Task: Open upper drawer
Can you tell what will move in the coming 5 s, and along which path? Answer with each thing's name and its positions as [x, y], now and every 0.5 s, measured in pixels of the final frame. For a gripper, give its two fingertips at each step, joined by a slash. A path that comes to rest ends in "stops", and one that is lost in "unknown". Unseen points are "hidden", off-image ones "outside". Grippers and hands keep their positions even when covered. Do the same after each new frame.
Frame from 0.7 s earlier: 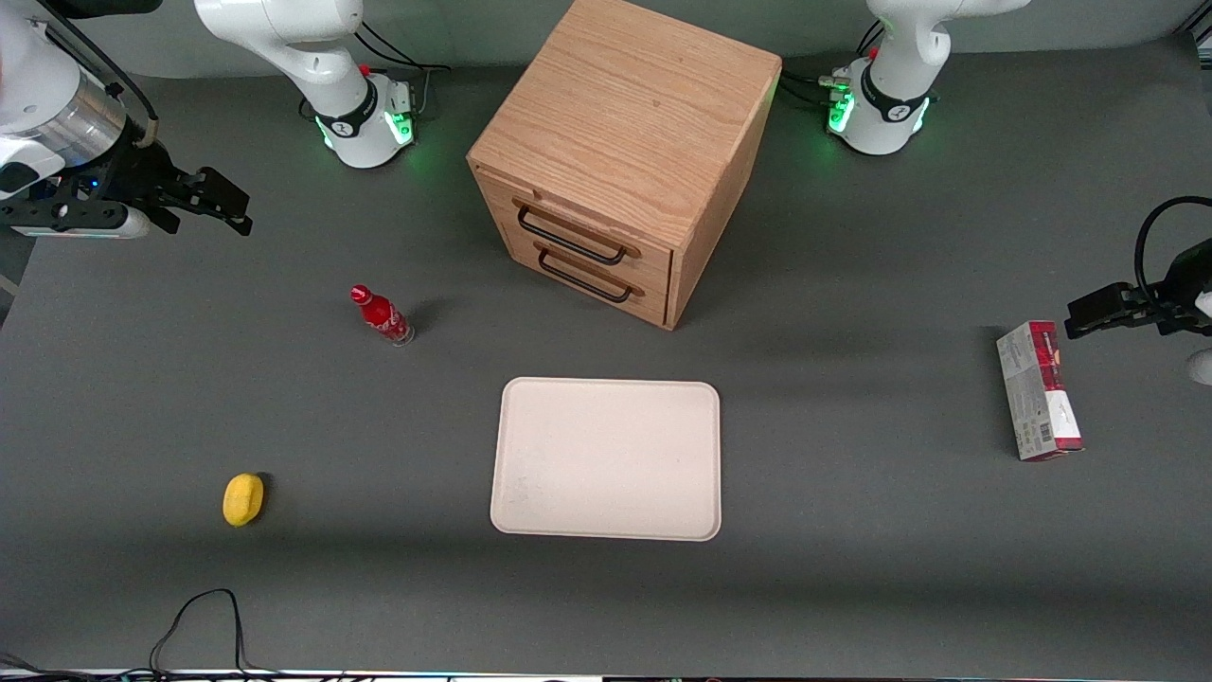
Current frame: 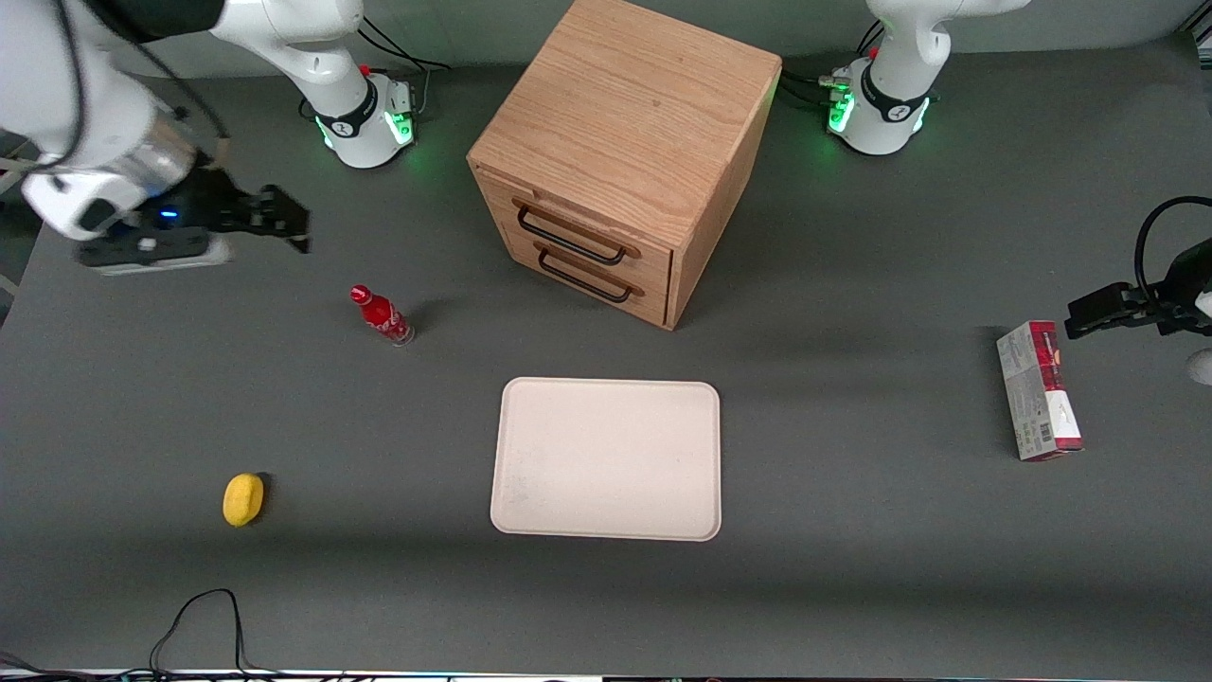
wooden upper drawer with black handle: [612, 174] [612, 174] [612, 174] [612, 174] [611, 175] [604, 188] [572, 242] [544, 289] [536, 301] stops
gripper: [232, 255]/[303, 248] [412, 242]/[468, 193] [502, 226]/[537, 166] [526, 271]/[553, 215] [540, 286]/[565, 232] [532, 311]/[558, 258] [490, 376]/[515, 320] [446, 427]/[475, 371] [405, 455]/[441, 397] [240, 417]/[301, 365] [153, 276]/[224, 266]

